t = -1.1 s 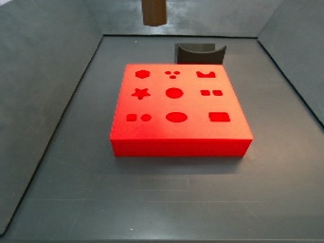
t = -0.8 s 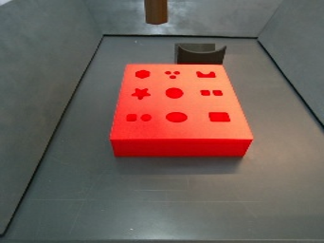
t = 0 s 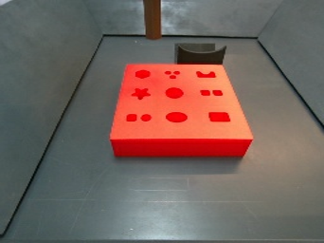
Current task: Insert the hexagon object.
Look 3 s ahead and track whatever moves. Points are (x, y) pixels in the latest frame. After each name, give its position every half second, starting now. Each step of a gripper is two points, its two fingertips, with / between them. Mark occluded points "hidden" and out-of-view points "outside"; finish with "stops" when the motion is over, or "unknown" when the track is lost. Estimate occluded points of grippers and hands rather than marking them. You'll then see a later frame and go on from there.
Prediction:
brown hexagonal peg: (152, 9) (144, 25) (144, 38) (142, 47) (141, 51) (142, 54) (144, 60)
robot gripper: outside (134, 18)/(154, 18) (134, 34)/(154, 34) (133, 43)/(152, 43) (131, 47)/(151, 47) (132, 50)/(151, 51) (135, 56)/(153, 56)

